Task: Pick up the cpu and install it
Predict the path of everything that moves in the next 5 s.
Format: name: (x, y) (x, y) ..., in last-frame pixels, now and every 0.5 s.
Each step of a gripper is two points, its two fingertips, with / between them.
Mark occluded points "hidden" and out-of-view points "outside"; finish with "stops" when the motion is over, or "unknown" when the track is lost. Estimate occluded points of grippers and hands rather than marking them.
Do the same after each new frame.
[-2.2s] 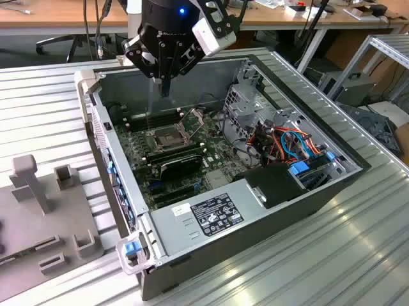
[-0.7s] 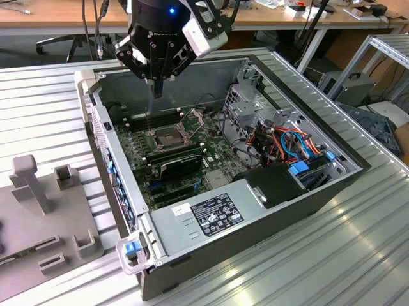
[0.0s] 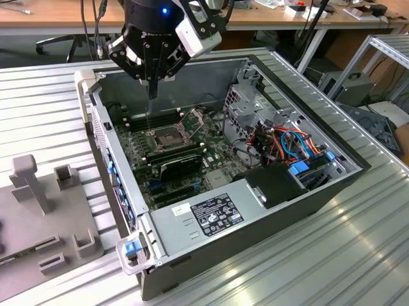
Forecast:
gripper: (152, 96)/(151, 96) (150, 96)/(150, 96) (148, 96)/(148, 96) (146, 97)/(146, 97) (144, 97)/(143, 97) (140, 98)/(140, 98) (137, 98)/(136, 98) (133, 99)/(133, 99) (130, 99)/(130, 99) (128, 100)/(127, 100) (126, 100)/(125, 100)

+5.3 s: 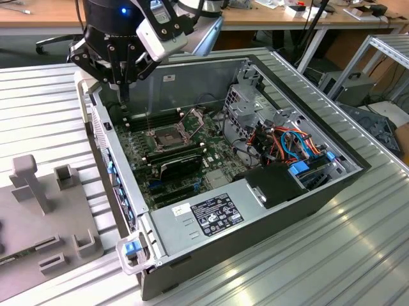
gripper: (124, 100)/(124, 100) (120, 101)/(120, 101) (117, 102)/(116, 102) (114, 102)/(114, 102) (111, 103)/(110, 103) (108, 103)/(108, 103) (105, 104)/(105, 104) (102, 104)/(101, 104) (98, 105)/(98, 105) (95, 105)/(95, 105) (91, 106)/(91, 106)

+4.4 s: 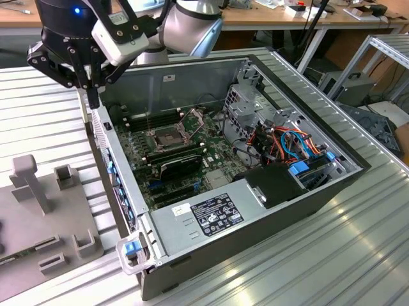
gripper: (96, 105)/(95, 105) (92, 106)/(92, 106) (88, 107)/(87, 107) (84, 107)/(83, 107) (80, 108)/(79, 108) (74, 109)/(74, 109) (69, 110)/(68, 110) (64, 111)/(63, 111) (55, 112)/(55, 112) (50, 113)/(49, 113) (40, 115)/(40, 115)

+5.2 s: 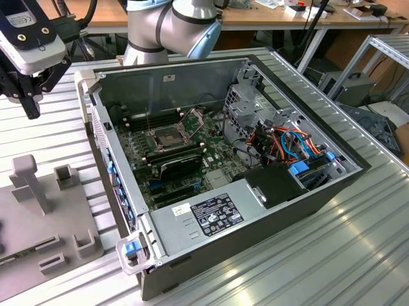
gripper: (38, 115)/(38, 115) (33, 116)/(32, 116) (31, 117)/(30, 117) (29, 117)/(28, 117) (27, 118)/(27, 118) (24, 118)/(23, 119) (21, 119)/(21, 119) (18, 120)/(18, 120) (15, 121)/(14, 121) (12, 121)/(11, 121) (8, 122)/(7, 122)

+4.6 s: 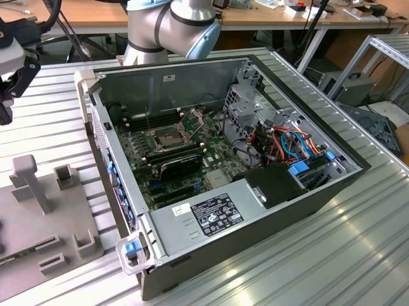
gripper: (10, 121)/(10, 122) (7, 122)/(6, 122) (3, 123)/(3, 123) outside outside outside outside outside outside outside outside

